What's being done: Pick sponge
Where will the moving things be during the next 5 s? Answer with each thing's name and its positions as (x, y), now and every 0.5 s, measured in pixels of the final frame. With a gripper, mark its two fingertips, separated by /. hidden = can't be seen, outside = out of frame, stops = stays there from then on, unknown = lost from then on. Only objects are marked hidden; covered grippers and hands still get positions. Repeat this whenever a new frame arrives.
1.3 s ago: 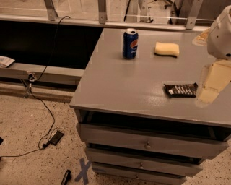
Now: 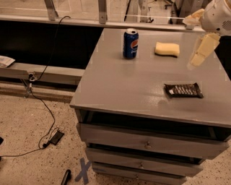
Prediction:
robot gripper: (191, 68)/(184, 22) (179, 51)/(176, 9) (170, 37)/(171, 7) (164, 40)/(168, 16) (159, 44)/(166, 25) (160, 46)/(167, 30) (161, 48)/(168, 34) (162, 50)/(169, 38) (162, 50)/(170, 40) (162, 51)/(169, 41) (162, 50)/(168, 42)

